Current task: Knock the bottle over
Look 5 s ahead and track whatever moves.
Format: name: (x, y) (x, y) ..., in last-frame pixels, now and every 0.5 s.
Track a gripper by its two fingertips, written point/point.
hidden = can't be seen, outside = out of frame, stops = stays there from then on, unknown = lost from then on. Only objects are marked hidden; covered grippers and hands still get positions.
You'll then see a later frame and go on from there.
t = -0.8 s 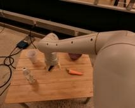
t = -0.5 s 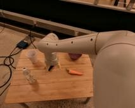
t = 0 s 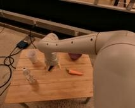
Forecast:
clear plastic bottle with white label: (29, 76) (29, 76) (29, 76) (29, 76) (29, 76) (29, 76) (29, 76) (29, 76) (26, 78) (13, 88) (1, 97)
robot's right gripper: (48, 71)/(61, 70) (48, 71)/(61, 70) (48, 71)/(61, 70) (48, 71)/(61, 70) (48, 72)/(61, 70) (46, 72)/(58, 69) (41, 72)/(53, 67) (34, 72)/(46, 68) (28, 74)/(41, 70) (25, 78)/(38, 73) (31, 73)/(43, 69)

